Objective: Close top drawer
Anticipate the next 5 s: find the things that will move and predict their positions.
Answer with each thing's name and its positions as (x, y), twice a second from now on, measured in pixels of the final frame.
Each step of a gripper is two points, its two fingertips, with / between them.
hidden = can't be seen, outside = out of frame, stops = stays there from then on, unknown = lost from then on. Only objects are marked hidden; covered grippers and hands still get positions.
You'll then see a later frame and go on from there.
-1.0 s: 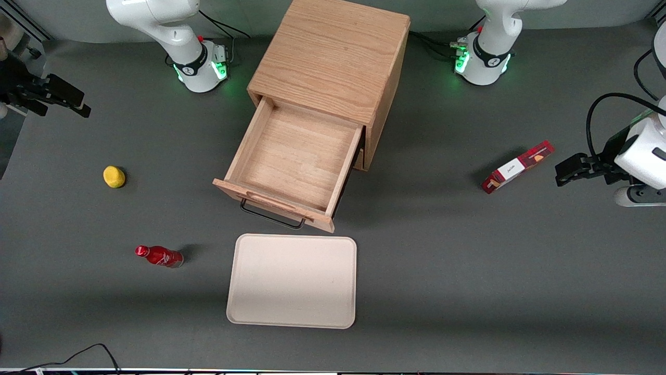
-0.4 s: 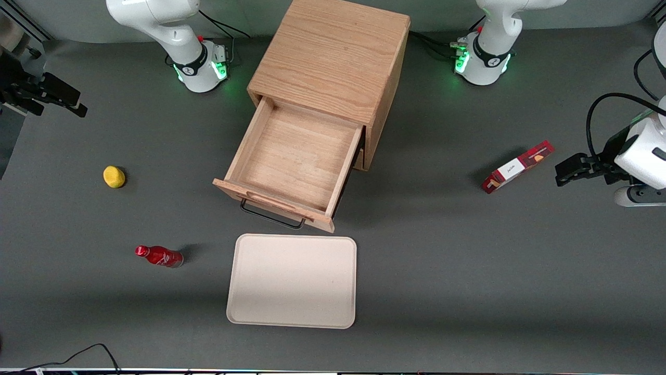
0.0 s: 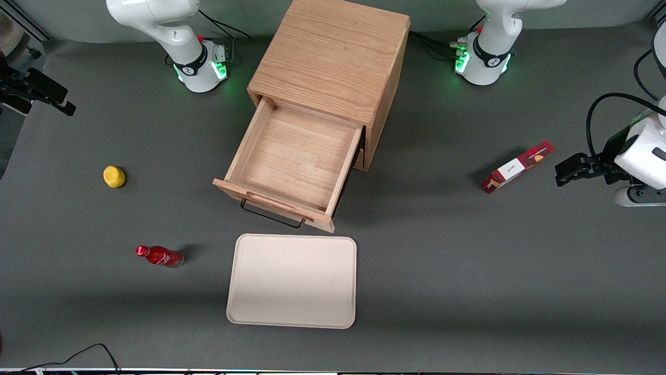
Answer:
wooden top drawer: (292, 162) (292, 162) (292, 162) (292, 162) (292, 162) (292, 162) (292, 162) (292, 162) (294, 159) (298, 148) (303, 138)
gripper: (34, 111)/(74, 113) (47, 126)/(91, 122) (128, 168)/(169, 149) (203, 195)/(239, 169) (214, 223)/(238, 190) (224, 236)/(244, 205) (237, 237)/(255, 208) (247, 239)/(267, 213) (250, 239)/(270, 213) (252, 237)/(271, 211) (262, 217)/(280, 190)

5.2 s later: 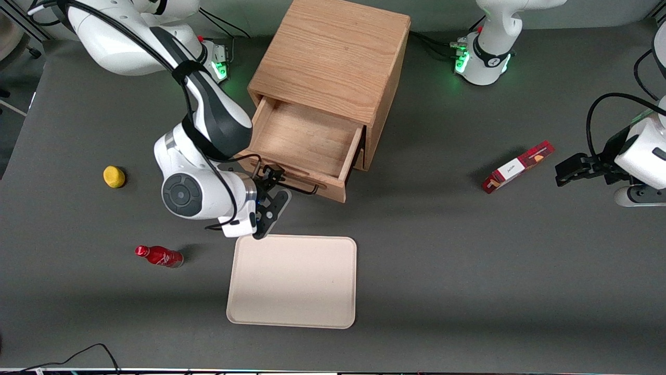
wooden top drawer: (305, 133) (310, 122) (312, 117) (314, 111) (318, 103) (322, 93) (325, 85) stops
gripper: (264, 206)/(281, 179) (268, 192)/(285, 166) (271, 186)/(287, 158) (275, 181)/(291, 153) (281, 172)/(296, 144) (288, 162)/(303, 133) (297, 152)/(312, 124) (297, 151)/(312, 122) (280, 125)/(301, 94) (177, 63)/(221, 50) (50, 70)/(98, 76)

